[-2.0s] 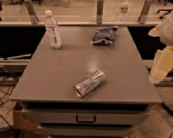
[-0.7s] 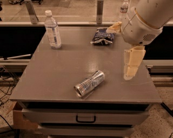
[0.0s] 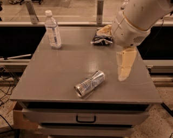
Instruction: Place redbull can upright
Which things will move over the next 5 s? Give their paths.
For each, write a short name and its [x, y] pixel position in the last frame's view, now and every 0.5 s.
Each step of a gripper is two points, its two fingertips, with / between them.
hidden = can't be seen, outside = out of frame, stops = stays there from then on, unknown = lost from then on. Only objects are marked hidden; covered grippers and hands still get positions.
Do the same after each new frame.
silver Red Bull can: [89, 84] [89, 84] [89, 84] [89, 84] [89, 84] [89, 84] [89, 84] [90, 84] [91, 81] [92, 75] [92, 68]
robot gripper with tan fingers: [97, 33]/[121, 80] [78, 47]/[109, 87] [70, 56]/[103, 93] [68, 63]/[100, 97] [65, 70]/[98, 102] [68, 72]/[98, 103] [70, 74]/[97, 103] [78, 83]/[89, 96] [79, 80]/[89, 92] [81, 74]/[89, 86] [80, 65]/[88, 78]

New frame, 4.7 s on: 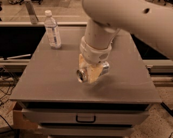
silver Red Bull can: [93, 72] [91, 67] [88, 64] [85, 63] [84, 62] [85, 61] stops
robot gripper with tan fingers: [81, 70]/[90, 82] [80, 63]/[88, 75] [78, 58]/[84, 71] [76, 54]/[80, 68] [77, 52]/[79, 66] [79, 51]/[79, 64] [80, 50]/[79, 62] [81, 49]/[79, 61] [81, 50]/[79, 62] [82, 51]/[79, 62] [83, 51]/[80, 62]

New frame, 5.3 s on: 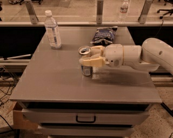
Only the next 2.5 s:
robot gripper with tan fingers: [83, 51]/[80, 62] [84, 51]/[81, 61] [84, 51]/[81, 61] [87, 49]/[83, 65] [92, 43]/[87, 75] [98, 46]/[93, 78]

